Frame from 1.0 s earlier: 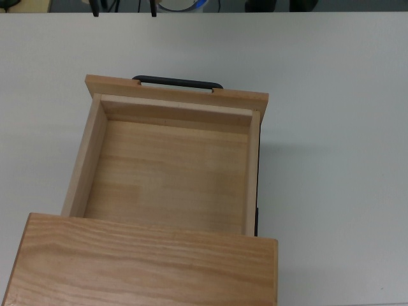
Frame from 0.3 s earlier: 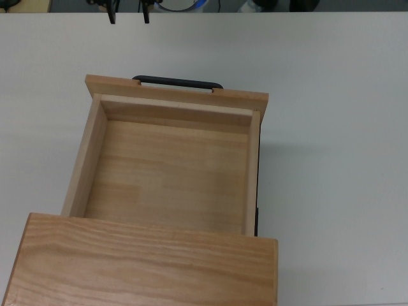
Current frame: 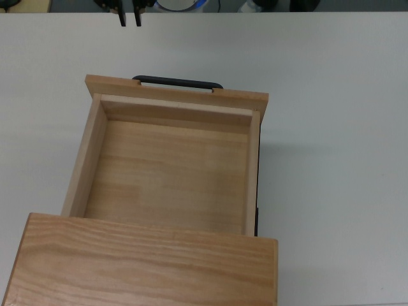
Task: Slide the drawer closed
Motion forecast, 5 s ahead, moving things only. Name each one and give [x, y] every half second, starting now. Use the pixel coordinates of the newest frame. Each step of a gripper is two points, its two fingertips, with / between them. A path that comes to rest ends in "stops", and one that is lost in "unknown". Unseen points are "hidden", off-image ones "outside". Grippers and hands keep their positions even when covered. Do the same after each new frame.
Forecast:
wooden drawer with black handle: [170, 162] [170, 162] [170, 162] [166, 187] [163, 211] [158, 241] [154, 269] [152, 290] [150, 298] stops
gripper: [125, 24]/[140, 24] [155, 35]/[155, 35] [169, 76]/[169, 76] [167, 113]/[168, 113] [165, 133]/[165, 133] [156, 162]/[156, 162] [147, 184]/[148, 184] [140, 209]/[140, 209] [140, 216]/[140, 216] [128, 176]/[128, 177] [148, 94]/[148, 94]

